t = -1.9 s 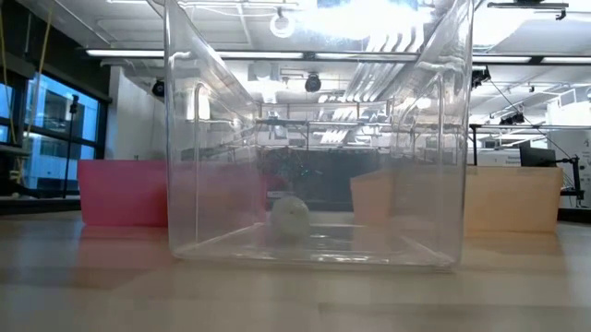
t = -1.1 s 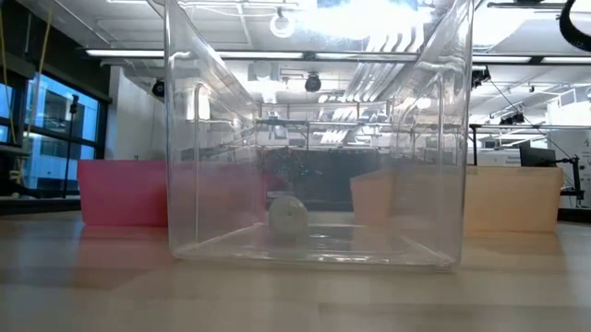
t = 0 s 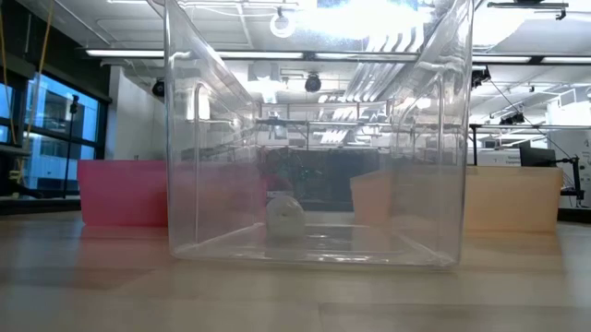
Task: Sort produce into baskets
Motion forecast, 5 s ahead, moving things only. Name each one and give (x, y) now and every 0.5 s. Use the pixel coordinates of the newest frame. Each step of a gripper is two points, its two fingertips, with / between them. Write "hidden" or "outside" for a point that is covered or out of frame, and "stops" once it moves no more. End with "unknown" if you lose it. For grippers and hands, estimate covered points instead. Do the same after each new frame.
pale green round vegetable: (285, 218) (285, 218) (285, 218) (285, 218) (285, 218) (285, 218) (285, 218) (285, 218) (269, 218) (248, 219) (251, 219)
small tan sweet potato: hidden (319, 184) (280, 208) (291, 210) stops
large tapered sweet potato: hidden hidden hidden hidden hidden hidden hidden hidden (355, 106) (357, 213) (357, 213)
robot's left gripper: outside outside outside outside outside outside outside outside (352, 24)/outside (278, 19)/outside (274, 63)/(283, 51)
robot's right gripper: outside outside/(329, 14) (322, 6)/(333, 40) (324, 19)/(336, 50) (323, 18)/(337, 51) (323, 18)/(337, 51) (327, 20)/(337, 51) (371, 8)/(377, 35) (433, 27)/(441, 43) (471, 129)/(502, 133) (480, 173)/(515, 169)

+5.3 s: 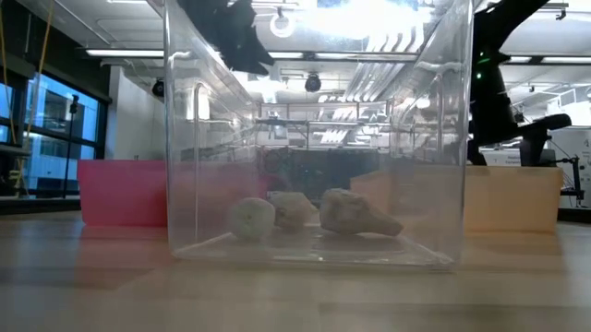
orange plastic basket: (459, 198) (449, 183) (445, 181) (445, 188) (445, 195) stops
small beige vegetable: hidden (539, 211) (539, 211) (539, 211) (539, 211) (540, 211) (542, 210) (518, 193) (445, 131) (372, 68) (328, 30)
robot's left gripper: (268, 73)/(274, 64) (260, 74)/(266, 64) (261, 71)/(267, 62) (262, 69)/(268, 60) (261, 70)/(267, 61) (261, 70)/(267, 61) (261, 70)/(268, 59) (262, 65)/(270, 52) outside outside outside
robot's right gripper: (496, 189)/(532, 181) (509, 205)/(546, 193) (511, 210)/(547, 197) (503, 186)/(540, 178) (518, 194)/(558, 198) (528, 212)/(570, 216) (540, 219)/(565, 222) (522, 201)/(532, 203) (442, 96)/(447, 99) (337, 27)/(339, 36) (301, 50)/(315, 71)

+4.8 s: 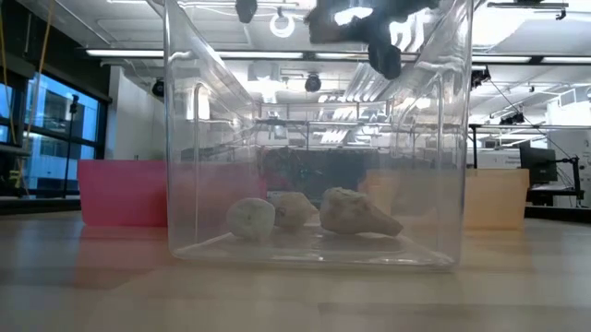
robot's left gripper: outside (243, 7)/outside (208, 148)/(219, 146) (216, 190)/(225, 194) (220, 199)/(225, 203) (220, 201)/(221, 201) (226, 179)/(226, 179) (259, 81)/(259, 81) outside (320, 12)/outside outside
robot's right gripper: (309, 27)/(312, 40) (293, 35)/(322, 69) (340, 38)/(369, 58) (343, 40)/(372, 59) (343, 41)/(372, 60) (343, 41)/(371, 59) (363, 51)/(389, 64) (471, 85)/(495, 87) (493, 40)/(521, 52) (506, 34)/(533, 49) outside

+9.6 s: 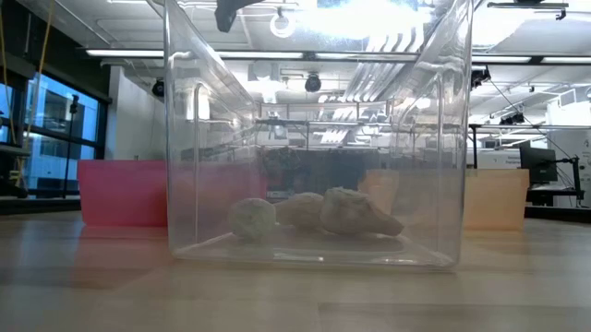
red round fruit: hidden hidden (499, 73) (438, 115) (429, 127) hidden hidden hidden hidden hidden hidden
robot's left gripper: outside outside outside outside outside outside (242, 6)/outside (257, 40)/(264, 25) (245, 49)/(251, 36) (238, 52)/(244, 39) (237, 53)/(243, 39)
robot's right gripper: outside outside (468, 93)/(482, 98) (401, 118)/(425, 131) (402, 131)/(430, 146) (396, 132)/(436, 154) (384, 120)/(413, 145) (405, 171)/(437, 188) (420, 190)/(448, 200) (424, 190)/(450, 200) (422, 196)/(445, 207)

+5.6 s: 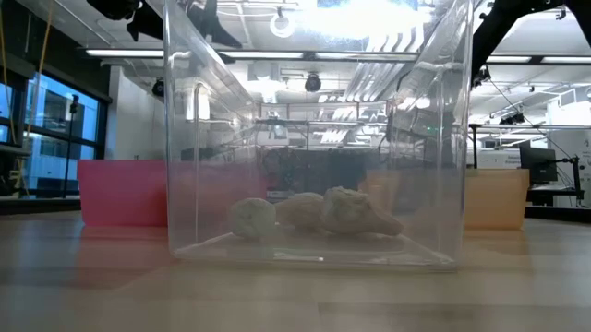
robot's left gripper: (236, 59)/(242, 47) (237, 60)/(242, 47) (238, 58)/(243, 43) (240, 55)/(244, 40) (246, 34)/(245, 13) outside outside outside outside outside outside
robot's right gripper: (424, 209)/(448, 214) (438, 210)/(440, 210) (394, 158)/(394, 158) (335, 48)/(336, 50) outside/(349, 29) outside/(359, 46) outside/(363, 43) (343, 1)/(353, 51) (339, 7)/(351, 54) (340, 14)/(351, 57) (347, 27)/(359, 68)

